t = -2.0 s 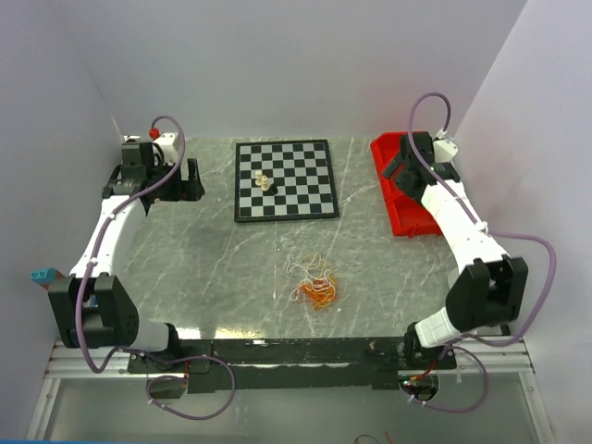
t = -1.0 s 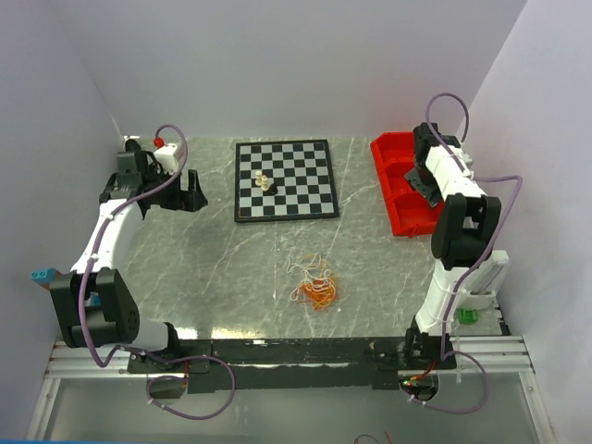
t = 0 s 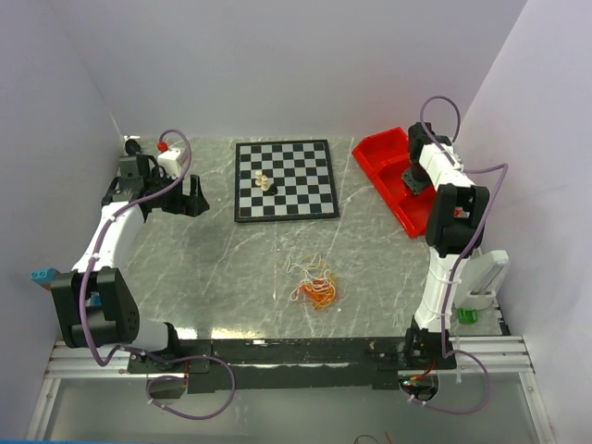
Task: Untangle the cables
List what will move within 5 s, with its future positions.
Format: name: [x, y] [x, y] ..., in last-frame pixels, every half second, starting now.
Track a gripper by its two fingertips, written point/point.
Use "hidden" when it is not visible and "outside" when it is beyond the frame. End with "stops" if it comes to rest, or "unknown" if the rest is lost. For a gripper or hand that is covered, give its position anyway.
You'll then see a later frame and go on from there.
red three-compartment bin: [404, 181] [401, 183] [346, 202] [319, 211] [312, 226] [303, 236] [302, 251] [304, 265] [304, 254] [297, 246] [297, 244]
white cable: [308, 276] [308, 276] [308, 276] [308, 276] [308, 276] [310, 280] [309, 294] [309, 309] [306, 302] stops
orange cable: [319, 292] [319, 292] [319, 292] [319, 292] [319, 292] [319, 292] [317, 304] [316, 322] stops
yellow cable: [321, 289] [321, 289] [321, 289] [321, 289] [321, 289] [321, 289] [319, 301] [318, 318] stops
white cable: [312, 280] [312, 280] [312, 280] [312, 280] [312, 280] [312, 282] [311, 296] [311, 312] stops
robot's right gripper: [410, 193]/[414, 197] [412, 195]/[416, 200] [367, 200]/[373, 203] [336, 215]/[342, 215] [330, 228]/[336, 227] [322, 237]/[328, 236] [321, 254]/[327, 254] [324, 267]/[331, 267] [322, 254]/[328, 253] [316, 244]/[322, 244] [310, 247]/[333, 246]

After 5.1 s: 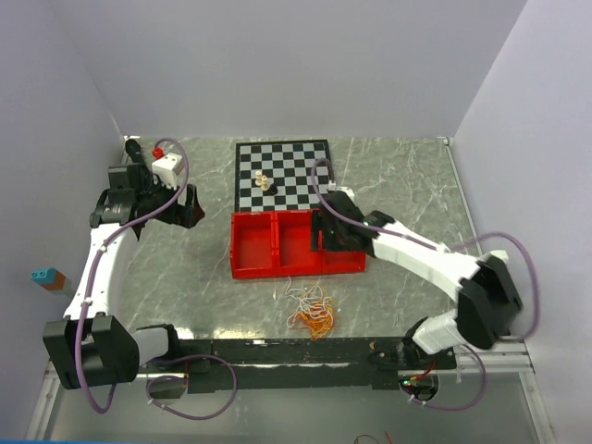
white cable: [305, 301] [305, 301] [311, 304] [315, 306] [317, 307] [318, 308] [318, 309] [318, 308] [311, 301] [276, 290] [279, 293]
orange cable: [316, 321] [317, 321] [322, 323] [328, 325] [330, 325] [331, 325] [331, 325] [330, 324] [317, 315] [263, 277] [273, 286]
yellow cable: [318, 316] [318, 316] [323, 318] [329, 320] [331, 320] [332, 319] [332, 319] [331, 319] [319, 311] [265, 280] [275, 289]
white cable: [310, 308] [310, 308] [314, 310] [319, 311] [321, 312] [321, 313] [322, 314] [322, 313] [314, 310] [281, 301] [284, 306]
robot's left gripper: [177, 205]/[204, 214] [255, 245]/[266, 274] [285, 275]/[287, 305] [296, 272]/[298, 298] [299, 280]/[299, 297] [296, 276]/[297, 295] [292, 291]/[292, 310] [291, 297]/[292, 305] [290, 271]/[290, 271] [259, 249]/[259, 249] [267, 256]/[268, 257]
robot's right gripper: [312, 246]/[337, 245] [324, 301]/[345, 300] [335, 310]/[338, 310] [346, 316]/[348, 316] [350, 314]/[352, 314] [349, 311]/[351, 311] [349, 309]/[351, 310] [348, 308]/[350, 308] [345, 307]/[352, 307] [344, 304]/[349, 304] [301, 291]/[319, 282]

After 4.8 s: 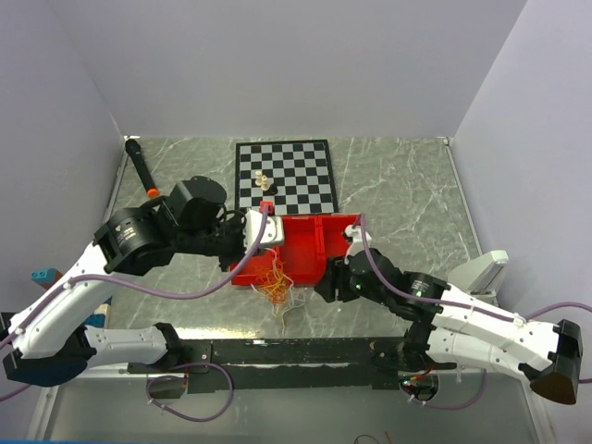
white cable: [280, 292] [277, 293] [281, 297] [279, 276] [246, 242] [202, 203] [152, 170] [152, 166] [156, 161] [155, 161] [120, 200]
orange cable: [275, 283] [271, 292] [276, 297] [283, 299] [296, 304] [303, 315] [308, 326] [304, 330] [301, 334] [299, 338] [306, 341]
yellow cable: [276, 286] [273, 295] [278, 301] [281, 301] [289, 303] [294, 306] [299, 310] [295, 314] [292, 318] [289, 320] [291, 315]
white cable: [285, 303] [282, 311] [288, 314] [284, 314] [288, 311] [291, 309] [298, 306] [298, 310] [298, 313] stops
robot's left gripper: [265, 252]/[265, 253] [271, 262]/[271, 263] [273, 261]/[273, 262] [266, 234]/[266, 235] [227, 151]/[227, 152] [90, 57]/[93, 58] outside outside [132, 71]/[138, 73] [124, 74]/[128, 76] [54, 59]/[59, 60]
robot's right gripper: [315, 287]/[331, 283] [286, 290]/[302, 276] [264, 271]/[279, 260] [279, 288]/[288, 284] [307, 311]/[317, 308] [311, 315]/[321, 313] [322, 319]/[333, 318] [331, 319]/[345, 320] [306, 300]/[330, 295] [274, 308]/[292, 298] [284, 317]/[293, 312]

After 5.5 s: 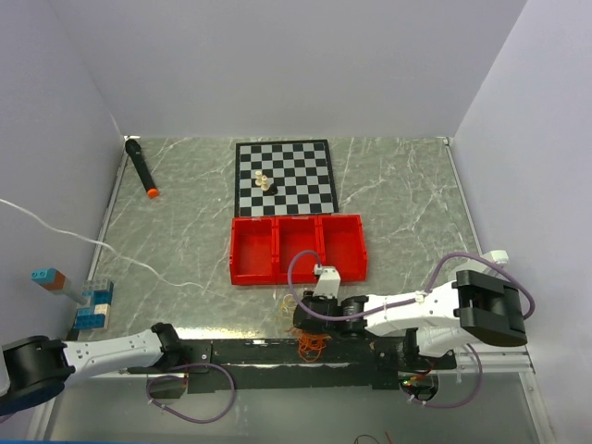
white cable: [86, 239] hidden hidden [168, 148] [170, 142] [209, 148] [207, 154] [235, 161] [244, 189] [247, 205] [253, 231]
yellow cable: [293, 309] [307, 308] [314, 309] [318, 312] stops
white cable: [301, 313] [313, 313] [319, 314] [322, 316] stops
robot's left gripper: outside outside outside [24, 19]/[31, 20] [110, 23]/[117, 24] [144, 9]/[151, 11] [158, 10]/[163, 11] [208, 39]/[213, 41] [225, 107]/[228, 108] [240, 142]/[241, 143] [259, 200]/[260, 201]
robot's right gripper: [304, 320]/[314, 320] [319, 319]/[328, 320] [327, 325]/[337, 325] stops

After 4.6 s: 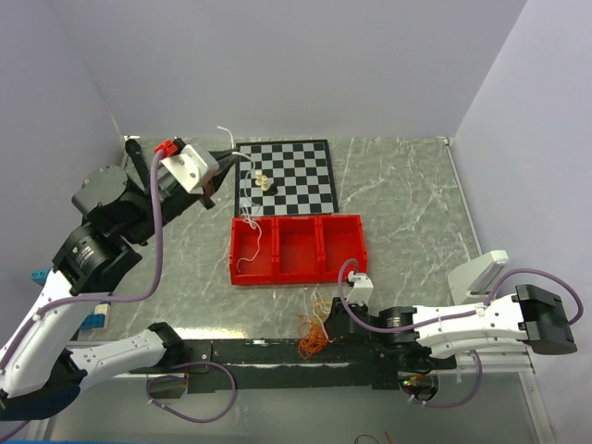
white cable: [248, 207] [254, 236] [254, 238] [253, 239] [253, 240] [253, 243] [253, 247] [252, 251] stops
robot's left gripper: [242, 151]/[243, 152] [262, 208]/[263, 209] [265, 189]/[266, 189] [244, 174]/[245, 174] [224, 176]/[224, 176] [239, 197]/[239, 197] [252, 226]/[252, 227] [244, 242]/[245, 242] [251, 243]/[261, 256] [262, 204]/[280, 227] [285, 263]/[290, 285]

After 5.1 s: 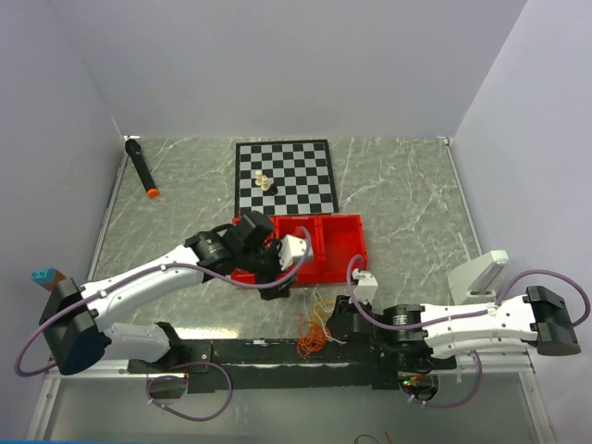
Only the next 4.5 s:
orange cable: [312, 339] [313, 339] [313, 339] [313, 339] [314, 339] [314, 339] [314, 339] [317, 337] [320, 331] [296, 331]
yellow cable: [323, 311] [324, 312] [327, 317] [331, 321] [335, 322] [338, 321] [333, 317] [329, 307] [305, 277] [304, 278]
white cable: [324, 320] [328, 321] [330, 323] [334, 325] [340, 327] [342, 326] [341, 323] [339, 315] [317, 293] [276, 294]
robot's left gripper: [285, 273]/[289, 295] [311, 277]/[315, 298] [327, 288]/[330, 309] [330, 292]/[332, 308] [322, 302]/[322, 317] [325, 290]/[327, 312] [327, 300]/[328, 305] [333, 286]/[333, 286] [293, 245]/[293, 245] [247, 250]/[247, 250]
robot's right gripper: [328, 323]/[339, 323] [338, 326]/[343, 326] [339, 327]/[339, 327] [356, 332]/[356, 332] [370, 331]/[370, 331] [373, 331]/[373, 331] [372, 331]/[372, 331] [372, 330]/[372, 330] [372, 332]/[372, 332] [355, 307]/[355, 307]

